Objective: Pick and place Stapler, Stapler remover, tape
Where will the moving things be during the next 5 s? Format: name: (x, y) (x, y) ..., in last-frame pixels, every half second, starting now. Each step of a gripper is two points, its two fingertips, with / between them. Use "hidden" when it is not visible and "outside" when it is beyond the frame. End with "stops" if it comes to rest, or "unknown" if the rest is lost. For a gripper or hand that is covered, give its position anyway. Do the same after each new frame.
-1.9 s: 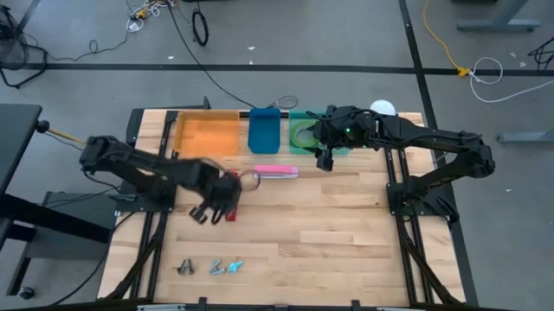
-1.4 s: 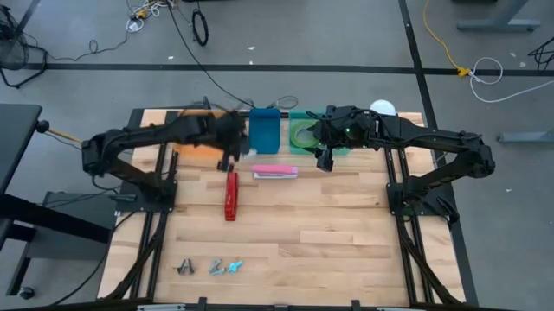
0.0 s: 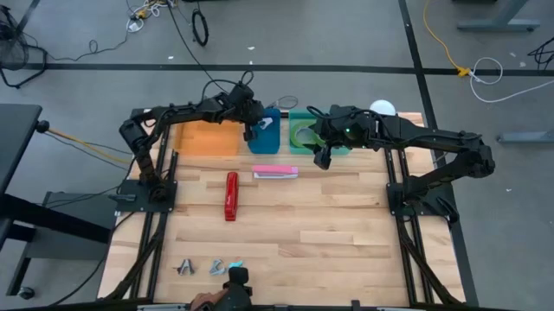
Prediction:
pink stapler: (275, 172) (275, 172) (275, 172) (275, 172) (275, 172) (275, 172) (275, 172) (275, 172) (275, 171) (276, 166) (257, 145)
robot's left gripper: (263, 119)/(263, 120) (262, 116)/(263, 123) (268, 111)/(269, 121) (276, 144)/(275, 152) (273, 156)/(270, 169) (267, 160)/(264, 174) (264, 164)/(263, 177) (264, 165)/(264, 175) (264, 166)/(264, 174) (263, 160)/(263, 167) (240, 141)/(242, 148)

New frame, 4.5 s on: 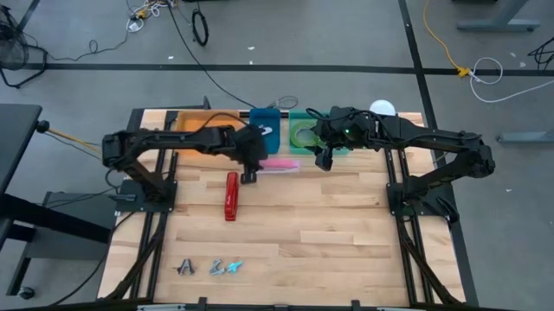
pink stapler: (276, 166) (257, 145) (230, 131) (219, 125) (222, 129) (226, 132) stops
robot's left gripper: (263, 160)/(263, 167) (240, 141)/(242, 148) (214, 134)/(219, 139) (207, 128)/(214, 131) (215, 132)/(222, 135) (220, 132)/(227, 135) (219, 132)/(229, 137) (219, 131)/(230, 135) (225, 138)/(234, 144) (228, 159)/(237, 165) (224, 174)/(235, 178)

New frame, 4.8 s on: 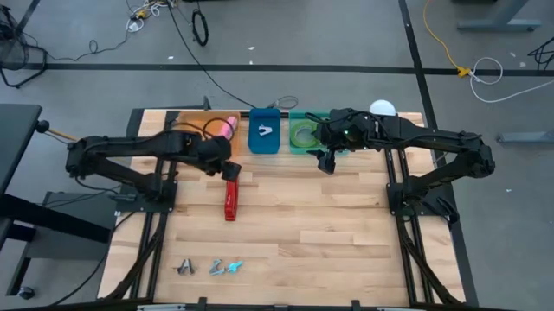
red stapler: (231, 196) (231, 196) (231, 196) (231, 196) (231, 196) (231, 196) (231, 195) (231, 182) (227, 161) (217, 148) (206, 138)
robot's left gripper: (225, 169)/(235, 173) (225, 178)/(236, 182) (226, 180)/(240, 185) (227, 177)/(243, 181) (229, 179)/(242, 182) (231, 178)/(241, 181) (232, 177)/(242, 180) (231, 167)/(240, 169) (223, 146)/(232, 147) (208, 132)/(217, 131) (191, 122)/(201, 122)

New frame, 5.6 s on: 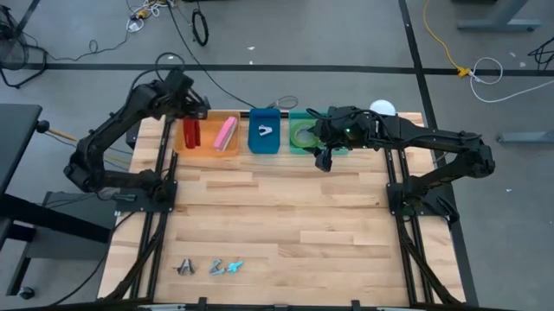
pink stapler: (226, 133) (225, 138) (224, 143) stops
red stapler: (191, 125) (197, 132) (202, 138) (202, 138) (200, 139) (197, 140) (201, 143) stops
robot's left gripper: (186, 110)/(197, 111) (198, 115)/(208, 117) (204, 122)/(214, 126) (205, 123)/(213, 126) (205, 121)/(213, 125) (204, 126)/(211, 131) (207, 131)/(214, 137) (208, 130)/(218, 138) (206, 130)/(217, 139) (215, 140)/(224, 152) (221, 177)/(226, 192)

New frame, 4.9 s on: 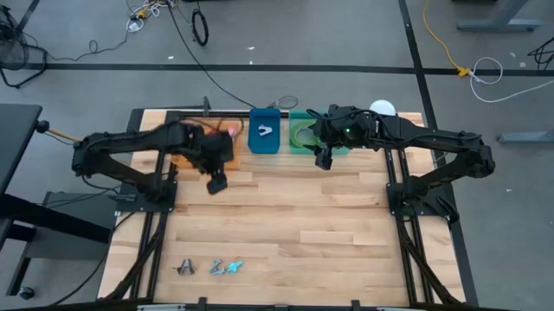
robot's left gripper: (221, 170)/(226, 184) (223, 196)/(226, 212) (223, 228)/(223, 246) (217, 253)/(216, 271) (210, 250)/(209, 268) (214, 257)/(213, 274) (210, 258)/(207, 275) (220, 238)/(216, 255) (223, 221)/(222, 238) (221, 224)/(224, 241) (218, 241)/(221, 255)
robot's right gripper: (304, 146)/(309, 129) (304, 146)/(309, 129) (304, 146)/(308, 129) (303, 149)/(307, 131) (303, 152)/(306, 135) (306, 154)/(308, 137) (309, 156)/(311, 138) (312, 159)/(313, 141) (324, 162)/(325, 142) (336, 171)/(335, 150) (336, 171)/(335, 151)

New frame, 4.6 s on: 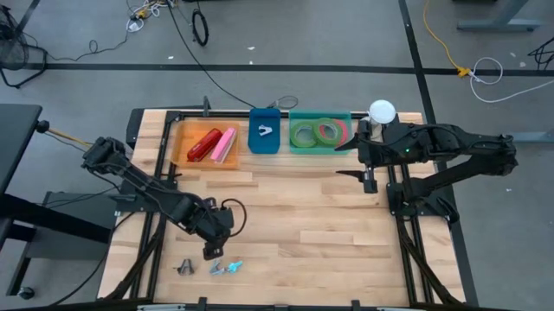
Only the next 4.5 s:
grey-blue staple remover: (216, 267) (216, 267) (216, 267) (216, 267) (216, 267) (216, 267) (217, 267) (217, 268) (221, 265) (226, 248)
robot's left gripper: (221, 226)/(223, 242) (217, 246)/(220, 258) (213, 255)/(215, 268) (214, 259)/(217, 272) (213, 262)/(215, 271) (215, 263)/(217, 269) (216, 263)/(216, 266) (216, 264)/(216, 265) (219, 264)/(219, 264) (222, 246)/(222, 246)

